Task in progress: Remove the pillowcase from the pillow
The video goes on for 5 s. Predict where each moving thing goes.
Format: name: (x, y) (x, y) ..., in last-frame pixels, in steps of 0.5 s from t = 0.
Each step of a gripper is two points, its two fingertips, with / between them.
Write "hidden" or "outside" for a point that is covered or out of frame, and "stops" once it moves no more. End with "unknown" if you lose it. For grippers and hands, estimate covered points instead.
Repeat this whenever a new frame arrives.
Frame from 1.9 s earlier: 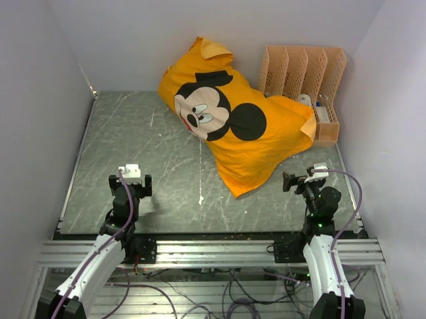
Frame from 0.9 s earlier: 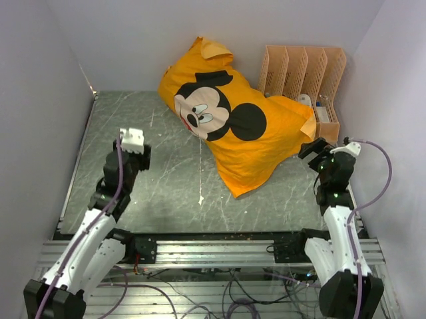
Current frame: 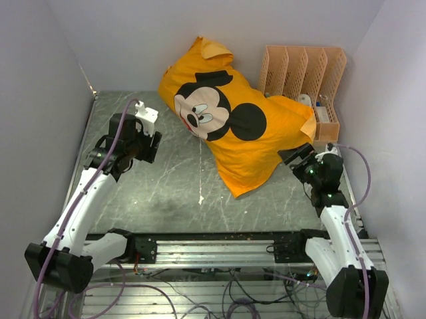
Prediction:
orange Mickey Mouse pillowcase: (234, 116) (232, 116) (200, 112) (183, 117) (174, 118) (174, 115) (173, 112) (167, 117) (156, 114) (150, 95) (146, 92)
robot's left gripper: (140, 144)/(156, 151) (142, 148)/(157, 156) (138, 146)/(154, 156) (135, 153)/(150, 164) (136, 149)/(143, 153) (134, 122)/(134, 122) (132, 99)/(132, 99) (129, 93)/(129, 93) (119, 95)/(124, 98) (109, 92)/(126, 103) (132, 119)/(142, 133)
robot's right gripper: (279, 151)/(291, 165) (262, 146)/(272, 153) (199, 125)/(200, 125) (159, 130)/(160, 130) (150, 127)/(150, 126) (170, 128)/(179, 118) (206, 143)/(223, 125) (198, 138)/(215, 117) (178, 98)/(179, 97) (185, 77)/(186, 77) (179, 78)/(180, 78)

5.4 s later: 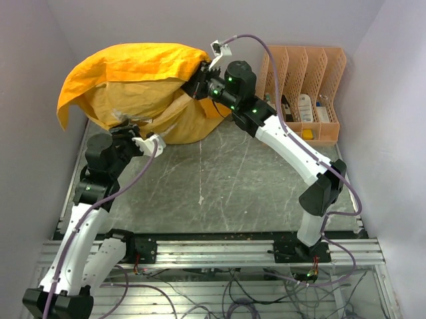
orange Mickey Mouse pillowcase: (143, 92) (146, 93) (151, 92) (169, 101) (179, 103) (168, 103) (148, 103) (136, 104) (131, 104) (131, 106) (134, 111)
white pillow: hidden hidden (156, 104) (167, 108) (173, 110) hidden hidden hidden hidden hidden (143, 120)
robot's left gripper: (129, 120)/(138, 131) (113, 94)/(115, 95) (115, 77)/(115, 77) (138, 63)/(138, 63) (160, 69)/(160, 69) (151, 76)/(151, 76) (142, 83)/(148, 89) (147, 112)/(156, 129) (147, 114)/(157, 131) (146, 98)/(146, 98) (139, 84)/(141, 86)
robot's right gripper: (176, 81)/(177, 81) (178, 87)/(179, 87) (189, 79)/(198, 77) (210, 107)/(233, 100) (167, 141)/(192, 128) (180, 111)/(205, 105) (169, 98)/(170, 98) (157, 105)/(158, 104) (143, 113)/(144, 112) (150, 108)/(151, 108) (149, 111)/(150, 110)

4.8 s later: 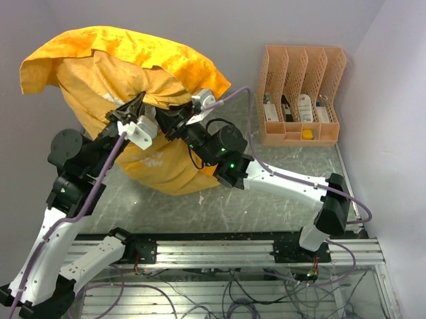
orange Mickey Mouse pillowcase: (136, 108) (131, 114) (126, 119) (124, 123) (130, 131) (141, 140) (156, 151) (153, 149) (152, 146) (152, 145) (146, 146)
white pillow: (144, 119) (139, 124) (134, 128) (133, 132) (142, 136) (153, 141) (162, 151) (160, 149) (159, 146) (157, 146) (151, 147)
robot's left gripper: (144, 92)/(144, 92) (132, 84)/(138, 90) (144, 74)/(155, 88) (156, 63)/(157, 63) (144, 56)/(144, 56) (150, 58)/(150, 58) (180, 97)/(180, 97) (179, 94)/(179, 94) (177, 93)/(177, 93) (181, 97)/(181, 97) (172, 92)/(172, 92)
robot's right gripper: (148, 106)/(149, 105) (154, 117)/(155, 116) (139, 122)/(140, 121) (120, 136)/(121, 135) (138, 157)/(139, 156) (176, 149)/(177, 148) (178, 152)/(196, 131) (171, 140)/(193, 123) (168, 130)/(187, 119) (163, 115)/(164, 115) (166, 127)/(167, 126)

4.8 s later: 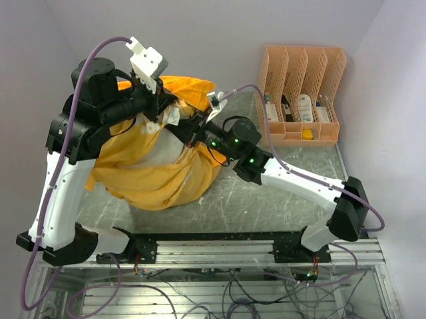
orange Mickey Mouse pillowcase: (152, 144) (136, 149) (131, 153) (144, 156) (137, 159) (136, 158) (137, 158) (139, 157) (149, 150) (158, 143) (139, 159)
white pillow: (156, 146) (142, 150) (140, 155) (151, 157) (144, 160) (142, 158) (145, 155) (147, 153) (158, 144) (167, 136) (150, 156)
robot's left gripper: (175, 96)/(175, 96) (165, 80)/(165, 80) (164, 82)/(164, 82) (160, 80)/(160, 80) (181, 103)/(181, 103) (139, 60)/(139, 60) (143, 77)/(145, 78) (174, 104)/(175, 104) (132, 69)/(142, 72) (83, 31)/(114, 40) (98, 32)/(127, 46)
robot's right gripper: (165, 122)/(166, 121) (153, 139)/(154, 138) (150, 154)/(151, 153) (172, 158)/(173, 157) (133, 171)/(133, 169) (168, 147)/(169, 145) (179, 142)/(180, 140) (143, 158)/(143, 156) (191, 125)/(192, 123) (183, 101)/(184, 100) (157, 123)/(158, 122)

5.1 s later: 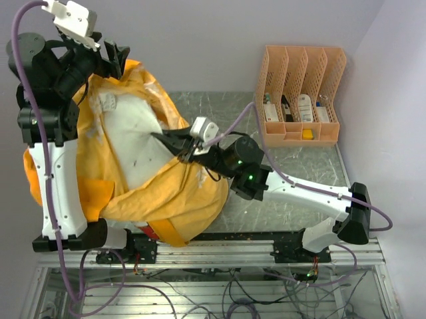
orange Mickey Mouse pillowcase: (136, 161) (139, 166) (143, 165) (138, 166) (138, 169) (142, 168) (164, 172) (150, 144) (148, 111) (161, 128) (168, 130)
white pillow: (147, 159) (149, 163) (152, 162) (147, 163) (143, 165) (151, 163) (172, 154) (162, 128) (158, 92) (165, 111) (170, 114)
robot's left gripper: (102, 34)/(129, 47) (114, 54)/(131, 64) (100, 38)/(128, 64) (109, 73)/(125, 100) (112, 78)/(116, 84) (121, 67)/(126, 72) (105, 69)/(126, 82) (55, 18)/(98, 33) outside/(85, 1) (104, 28)/(134, 44) (144, 62)/(169, 77)
robot's right gripper: (152, 132)/(152, 130) (152, 142)/(153, 141) (163, 141)/(164, 140) (155, 140)/(156, 138) (142, 150)/(143, 148) (143, 175)/(144, 174) (184, 129)/(185, 128) (179, 96)/(181, 95) (182, 60)/(184, 59) (181, 90)/(183, 90) (176, 85)/(177, 85)

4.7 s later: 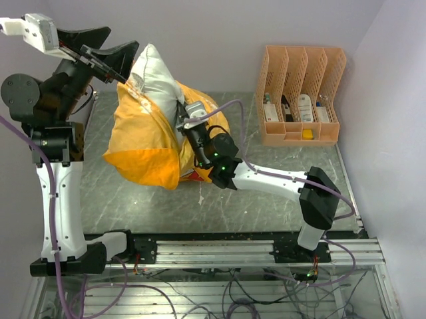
orange Mickey Mouse pillowcase: (164, 132) (170, 129) (176, 125) (183, 123) (193, 131) (201, 142) (208, 147) (212, 139) (206, 140) (196, 145) (187, 149)
white pillow: (167, 118) (173, 112) (178, 106) (191, 105) (205, 109) (211, 112) (217, 111) (227, 108) (211, 113) (187, 122) (165, 130)
robot's left gripper: (110, 28)/(136, 41) (137, 78)/(163, 93) (132, 98)/(141, 103) (127, 74)/(131, 75) (115, 75)/(115, 75) (135, 132)/(151, 142) (153, 138)/(166, 157) (150, 144)/(162, 165) (135, 62)/(160, 87) (146, 71)/(168, 92) (153, 98)/(153, 98)
robot's right gripper: (180, 100)/(181, 99) (174, 81)/(175, 81) (186, 83)/(187, 83) (214, 91)/(215, 91) (246, 107)/(247, 107) (254, 97)/(255, 97) (257, 90)/(258, 90) (273, 84)/(274, 84) (225, 77)/(226, 77) (178, 94)/(179, 94) (179, 94)/(194, 90)

